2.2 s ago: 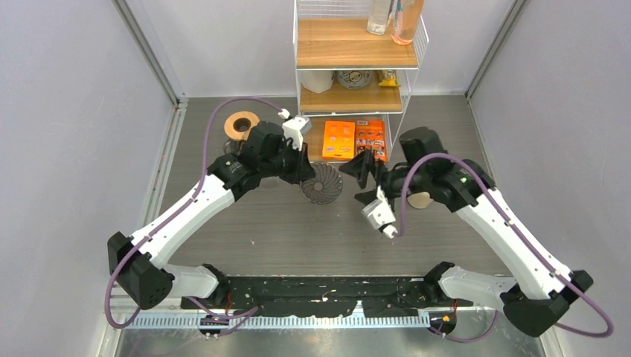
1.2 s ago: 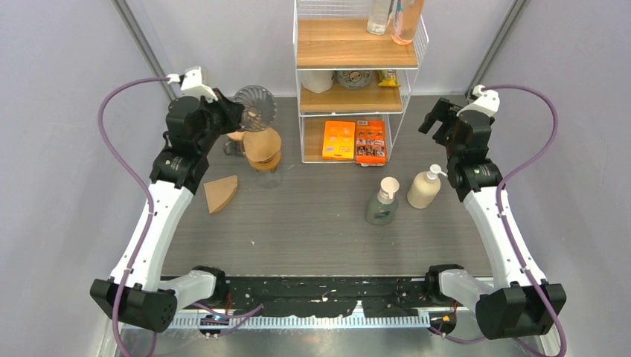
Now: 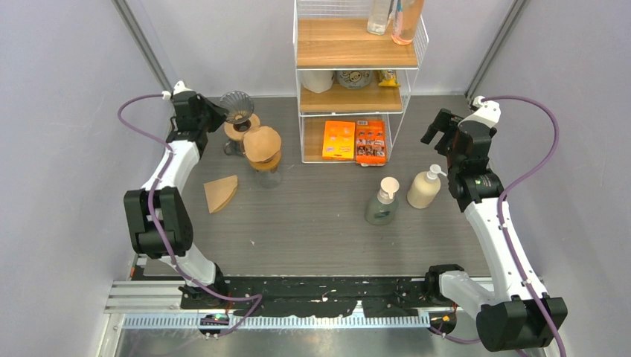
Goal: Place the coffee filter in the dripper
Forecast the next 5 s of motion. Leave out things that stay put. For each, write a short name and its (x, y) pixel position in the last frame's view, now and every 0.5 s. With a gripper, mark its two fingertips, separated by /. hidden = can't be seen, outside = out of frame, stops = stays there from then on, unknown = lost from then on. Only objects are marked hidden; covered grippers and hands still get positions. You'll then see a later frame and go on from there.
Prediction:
ribbed glass dripper: (236, 108) (238, 111) (241, 115) (241, 117) (240, 119) (239, 120) (239, 122) (241, 123) (246, 124) stops
robot's left gripper: (225, 112)/(226, 111) (226, 113)/(227, 112) (230, 119)/(231, 118) (229, 122)/(230, 121) (229, 122)/(230, 122) (228, 125)/(229, 124) (228, 127)/(229, 126) (232, 129)/(233, 128) (236, 130)/(237, 129) (241, 129)/(241, 129) (241, 129)/(242, 129)

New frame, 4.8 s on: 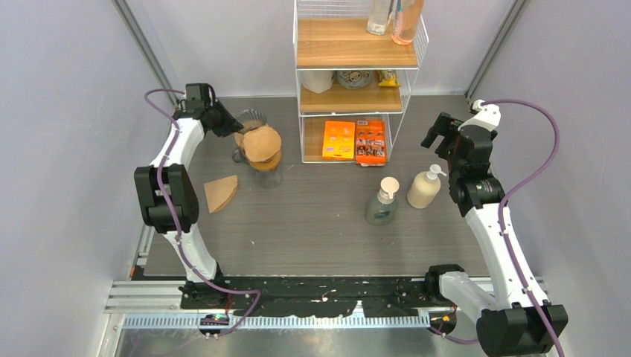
ribbed glass dripper: (250, 125) (250, 125) (244, 127) (241, 128) (240, 130) stops
glass server with wooden ring: (249, 142) (249, 142) (244, 144) (242, 145) (242, 147) (241, 150) stops
robot's left gripper: (241, 129)/(242, 129) (240, 129)/(241, 129) (232, 132)/(233, 132) (230, 133)/(231, 132) (229, 135)/(232, 133) (230, 145)/(236, 140) (225, 140)/(240, 129) (201, 147)/(225, 130) (193, 204)/(214, 184) (204, 205)/(222, 187) (211, 201)/(225, 188)

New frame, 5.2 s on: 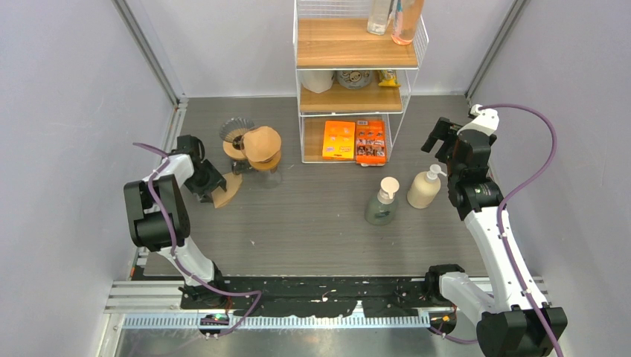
brown paper coffee filter: (225, 188) (227, 186) (229, 184) (231, 190) (232, 195) (233, 195) (233, 195) (238, 192) (247, 190) stops
robot's left gripper: (213, 200)/(225, 189) (218, 196)/(221, 194) (219, 194)/(219, 194) (217, 191)/(217, 190) (208, 193)/(219, 185) (216, 211)/(236, 194) (222, 206)/(237, 191) (228, 199)/(235, 193) (238, 199)/(242, 196) (242, 208)/(248, 204) (243, 192)/(246, 188)
robot's right gripper: (432, 134)/(463, 145) (433, 135)/(463, 146) (432, 135)/(463, 145) (392, 141)/(422, 137) (344, 183)/(363, 155) (343, 182)/(362, 153) (346, 179)/(366, 151) (348, 177)/(369, 150) (348, 177)/(369, 150) stops

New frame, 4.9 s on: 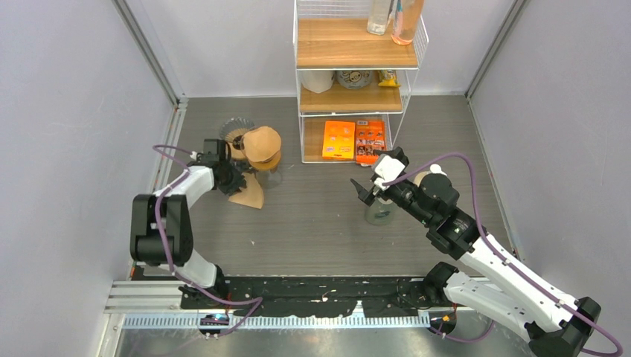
brown paper coffee filter: (247, 192) (259, 210) (276, 239) (276, 238) (275, 236) (279, 233) (278, 234) (276, 233) (278, 232) (287, 229) (304, 222)
robot's left gripper: (241, 189)/(245, 185) (250, 205)/(254, 202) (272, 237)/(277, 235) (255, 233)/(263, 229) (260, 247)/(261, 247) (264, 244)/(264, 244) (263, 243)/(263, 243) (262, 243)/(262, 243) (262, 243)/(263, 243) (261, 229)/(270, 225) (252, 208)/(275, 209)
robot's right gripper: (352, 178)/(374, 151) (351, 179)/(373, 151) (350, 180)/(372, 152) (335, 170)/(360, 149) (289, 211)/(309, 195) (273, 224)/(290, 212) (268, 230)/(282, 220) (267, 233)/(277, 226) (273, 232)/(275, 231) (282, 223)/(282, 222) (313, 225)/(312, 224)

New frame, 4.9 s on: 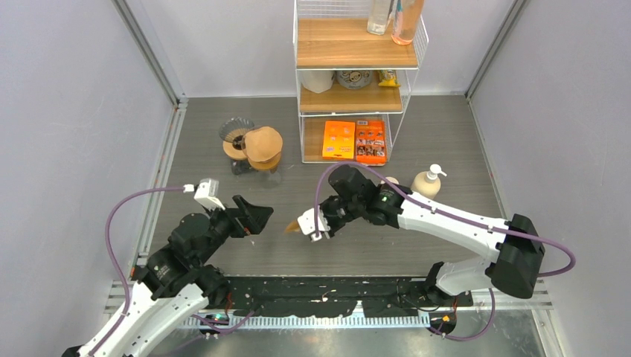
brown paper coffee filter: (302, 224) (311, 216) (309, 222) (307, 222) (306, 218) (307, 214) (299, 212) (283, 198) (242, 160) (237, 136) (233, 114)
robot's left gripper: (250, 209)/(272, 207) (288, 213)/(307, 226) (289, 206)/(308, 216) (297, 212)/(311, 219) (303, 209)/(305, 210) (302, 204)/(303, 205) (299, 204)/(299, 205) (270, 187)/(270, 187) (227, 159)/(228, 159) (213, 111)/(214, 110) (226, 115)/(227, 115)
robot's right gripper: (309, 223)/(309, 223) (313, 220)/(312, 219) (315, 225)/(314, 225) (315, 225)/(314, 225) (320, 226)/(319, 226) (325, 229)/(321, 227) (330, 214)/(309, 195) (339, 177)/(344, 144) (360, 144)/(392, 128) (376, 148)/(410, 139) (374, 150)/(408, 141)

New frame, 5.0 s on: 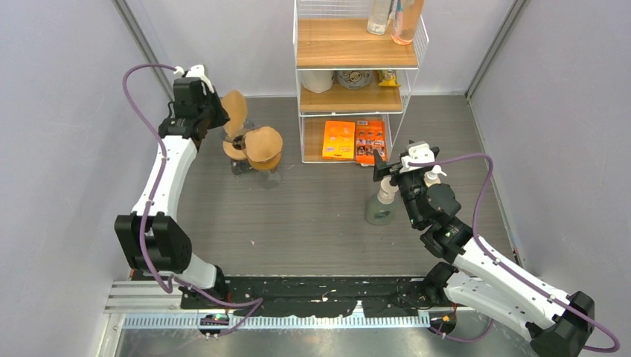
brown paper coffee filter: (233, 113) (235, 121) (240, 123) (239, 122) (239, 122) (239, 122) (239, 122) (238, 122) (238, 124) stops
robot's left gripper: (225, 114)/(226, 113) (228, 122)/(229, 122) (233, 128)/(234, 128) (232, 126)/(237, 125) (224, 119)/(238, 116) (224, 105)/(233, 103) (239, 117)/(241, 116) (240, 127)/(242, 126) (241, 134)/(244, 133) stops
robot's right gripper: (375, 150)/(409, 141) (368, 156)/(400, 142) stops

